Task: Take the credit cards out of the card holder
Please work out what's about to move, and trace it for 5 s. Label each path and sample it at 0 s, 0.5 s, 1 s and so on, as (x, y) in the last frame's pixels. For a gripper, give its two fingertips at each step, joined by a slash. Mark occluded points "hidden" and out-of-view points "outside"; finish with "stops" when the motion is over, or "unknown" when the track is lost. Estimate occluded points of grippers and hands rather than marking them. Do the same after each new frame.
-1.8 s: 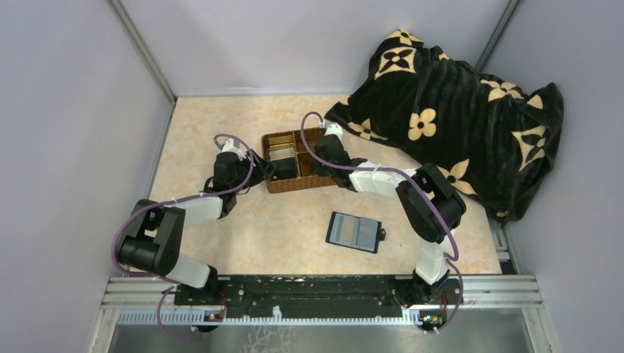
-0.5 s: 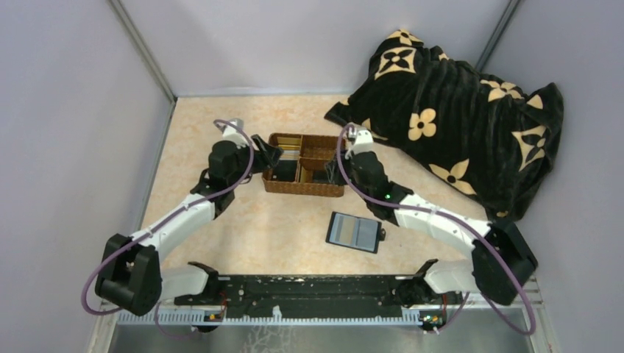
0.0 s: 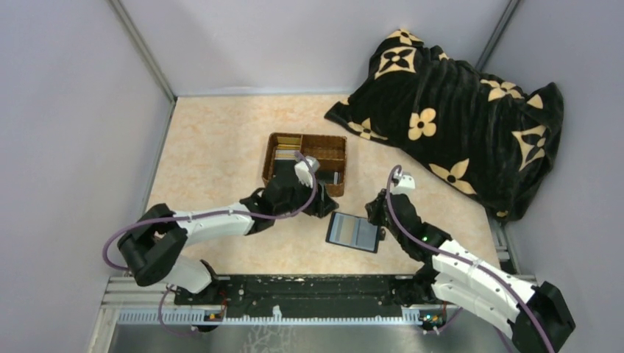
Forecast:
robot's left gripper: (325, 198)/(338, 205) (307, 210)/(323, 215) (278, 201)/(296, 200) (277, 202)/(294, 201) (279, 204)/(296, 203) (279, 203)/(296, 202) (280, 202)/(297, 201) (283, 203)/(299, 202) (293, 200)/(308, 201) (318, 200)/(330, 204) (316, 194)/(326, 197)
robot's right gripper: (366, 205)/(366, 205) (340, 220)/(355, 219) (327, 225)/(345, 221) (330, 225)/(347, 222) (331, 230)/(348, 227) (334, 227)/(343, 225) (340, 226)/(341, 226) (344, 228)/(344, 228) (348, 227)/(348, 227) (361, 230)/(361, 230) (347, 224)/(347, 224)

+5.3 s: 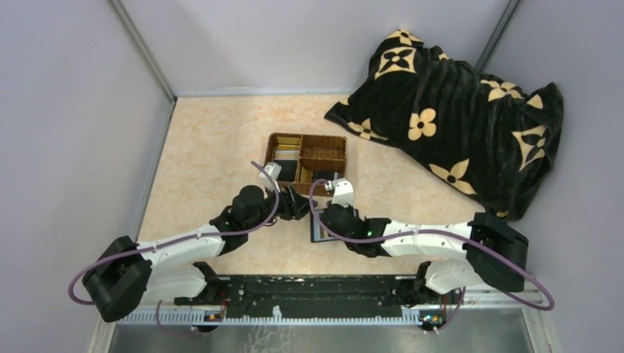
robot's left gripper: (305, 200)/(317, 202) (309, 216)/(317, 217) (319, 222)/(323, 222) (323, 223)/(330, 223) (328, 221)/(337, 220) (331, 219)/(340, 218) (339, 218)/(348, 218) (348, 219)/(357, 219) (354, 224)/(363, 224) (350, 219)/(360, 220) (330, 214)/(339, 214)
robot's right gripper: (330, 217)/(330, 217) (329, 221)/(329, 221) (332, 223)/(332, 223) (331, 222)/(331, 222) (338, 223)/(338, 223) (345, 220)/(350, 221) (358, 220)/(363, 220) (363, 220)/(368, 221) (366, 221)/(366, 221) (356, 215)/(356, 215) (349, 214)/(349, 214)

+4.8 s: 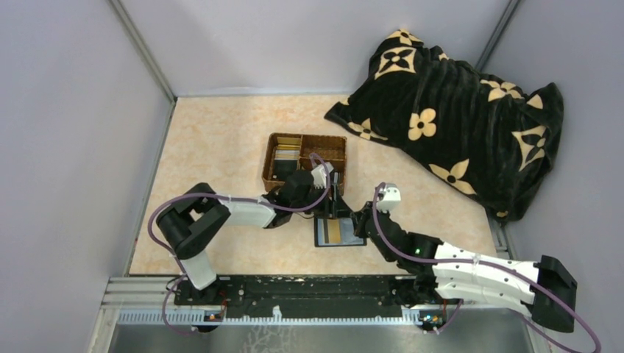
robot's left gripper: (345, 213)/(355, 214) (322, 219)/(331, 218) (323, 218)/(332, 217) (323, 224)/(333, 223) (324, 224)/(333, 223) (324, 224)/(333, 223) (326, 224)/(335, 223) (326, 224)/(335, 223) (323, 223)/(332, 222) (318, 228)/(328, 227) (315, 233)/(325, 232)
robot's right gripper: (352, 213)/(352, 213) (347, 214)/(347, 214) (337, 226)/(337, 226) (338, 223)/(338, 223) (341, 227)/(346, 227) (335, 228)/(340, 228) (331, 232)/(336, 232) (333, 236)/(336, 237) (332, 235)/(335, 236) (338, 228)/(342, 228) (338, 229)/(342, 229)

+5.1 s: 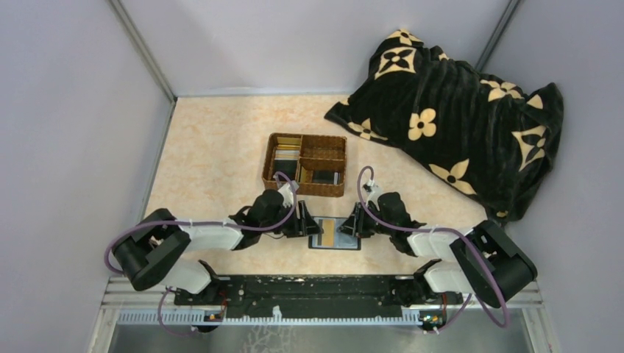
gold credit card with black stripe: (326, 233) (327, 233) (329, 232) (329, 232) (330, 232) (330, 231) (330, 231) (331, 230) (332, 231) (336, 230) (341, 227)
robot's right gripper: (338, 229)/(341, 229) (338, 229)/(341, 229) (333, 230)/(337, 230) (332, 230)/(336, 230) (333, 229)/(336, 229) (332, 229)/(336, 229) (332, 228)/(335, 228) (327, 230)/(329, 230) (333, 236)/(333, 236) (336, 236)/(336, 236) (340, 234)/(340, 234)

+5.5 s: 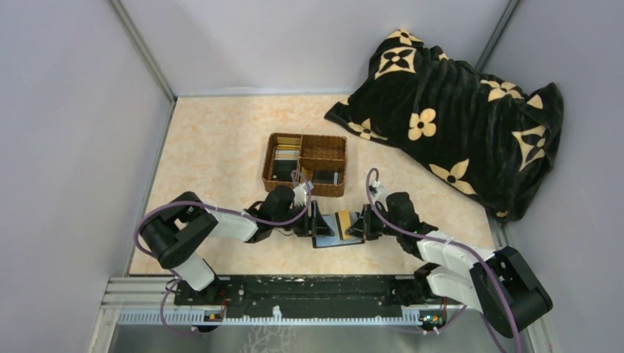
gold credit card with black stripe: (346, 225) (351, 208) (344, 159) hidden hidden hidden hidden hidden hidden hidden hidden
robot's left gripper: (324, 233)/(333, 232) (319, 222)/(330, 223) (309, 189)/(322, 191) (273, 179)/(289, 178) (267, 184)/(284, 182) (265, 182)/(281, 179) (264, 184)/(281, 182) stops
robot's right gripper: (347, 231)/(347, 231) (352, 216)/(352, 216) (345, 167)/(345, 167) (320, 155)/(320, 155) (319, 170)/(319, 170) (313, 167)/(313, 167) (313, 171)/(313, 171) (309, 169)/(309, 169) (310, 175)/(310, 175) stops

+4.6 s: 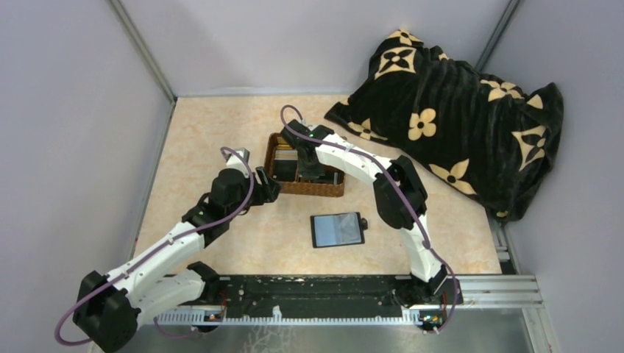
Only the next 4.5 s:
robot's left gripper: (264, 186)/(281, 184) (265, 187)/(281, 186) (265, 188)/(281, 186) (280, 185)/(294, 186) (309, 206)/(322, 210) (312, 216)/(327, 217) (318, 218)/(332, 219) (324, 228)/(337, 229) (328, 230)/(341, 230) (329, 229)/(342, 229)
robot's right gripper: (310, 178)/(310, 178) (307, 177)/(308, 177) (305, 175)/(306, 175) (349, 181)/(352, 181) (349, 208)/(349, 208) (346, 224)/(346, 224) (350, 222)/(350, 222) (348, 222)/(348, 222) (350, 218)/(350, 218) (362, 228)/(362, 228)

